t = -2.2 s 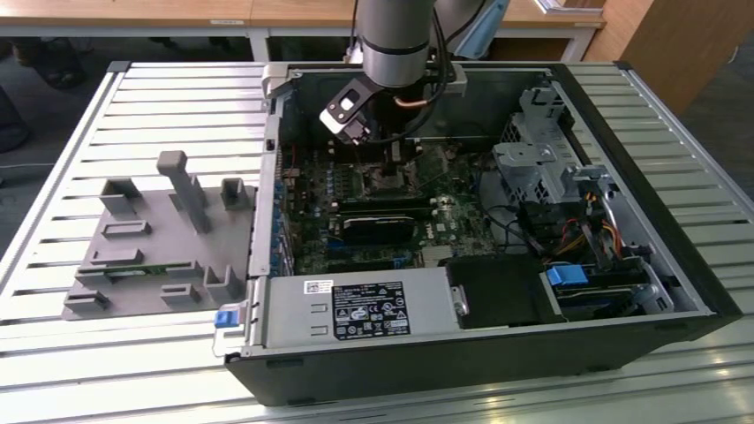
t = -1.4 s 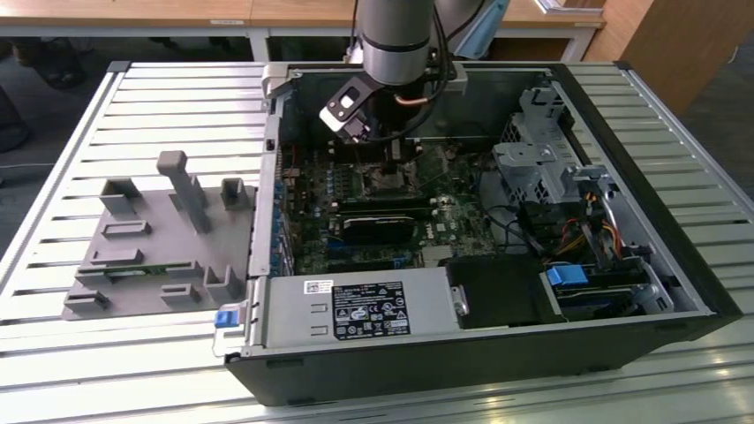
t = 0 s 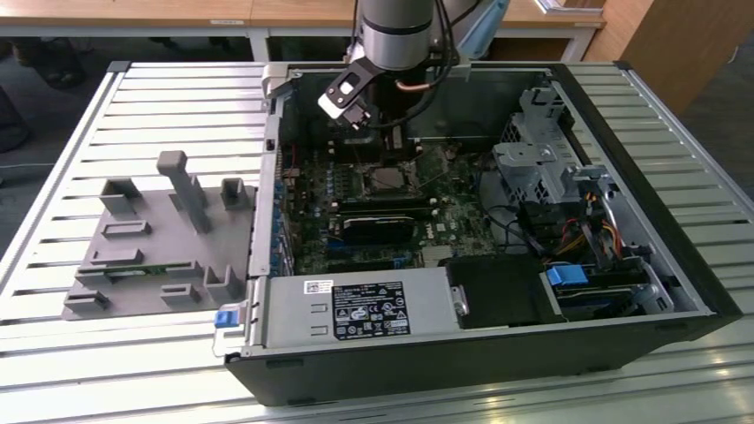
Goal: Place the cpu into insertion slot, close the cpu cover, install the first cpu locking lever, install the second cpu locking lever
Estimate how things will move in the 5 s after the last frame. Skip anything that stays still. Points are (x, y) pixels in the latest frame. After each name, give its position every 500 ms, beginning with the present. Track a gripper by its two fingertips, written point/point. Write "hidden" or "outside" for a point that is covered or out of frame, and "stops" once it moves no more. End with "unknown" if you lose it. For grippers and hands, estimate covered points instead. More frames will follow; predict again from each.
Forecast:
gripper: (389, 172)/(389, 172) (390, 169)/(390, 169) (390, 165)/(390, 164) (390, 168)/(390, 167) (392, 174)/(392, 173) (404, 172)/(404, 172) (407, 168)/(407, 168) (415, 167)/(415, 167) (427, 166)/(427, 165) (432, 165)/(432, 165) (435, 165)/(435, 165)

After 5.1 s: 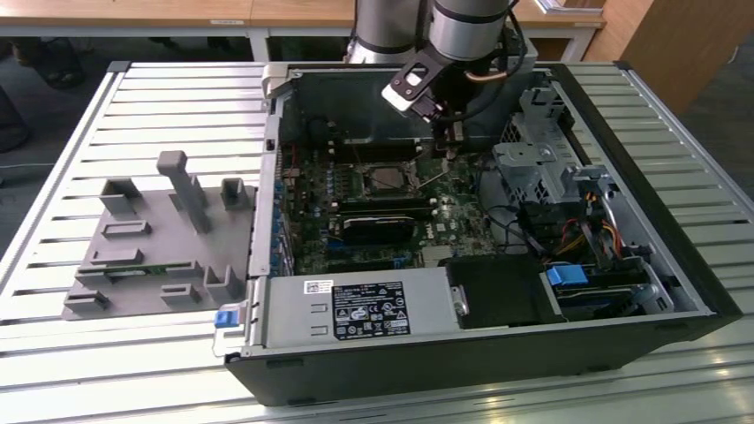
gripper: (436, 165)/(436, 164) (441, 163)/(441, 163) (445, 162)/(445, 162) (449, 162)/(449, 162) (453, 162)/(453, 162) (456, 162)/(456, 162) (458, 162)/(457, 162) (457, 163)/(457, 163) (456, 165)/(456, 165) stops

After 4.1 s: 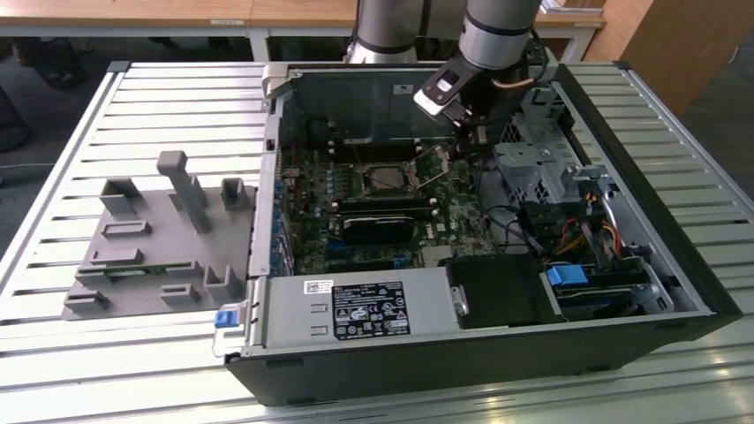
metal cpu socket cover: (429, 166) (427, 165) (426, 165) (425, 164) (421, 163) (415, 163) (402, 166) (396, 169) (394, 171) (392, 173) (390, 176)
gripper: (456, 165)/(456, 165) (454, 166)/(454, 165) (450, 166)/(450, 166) (444, 166)/(444, 165) (438, 166)/(438, 166) (432, 166)/(432, 166) (418, 167)/(418, 167) (413, 169)/(413, 169) (407, 172)/(407, 172) (400, 173)/(400, 173) (394, 175)/(393, 175)

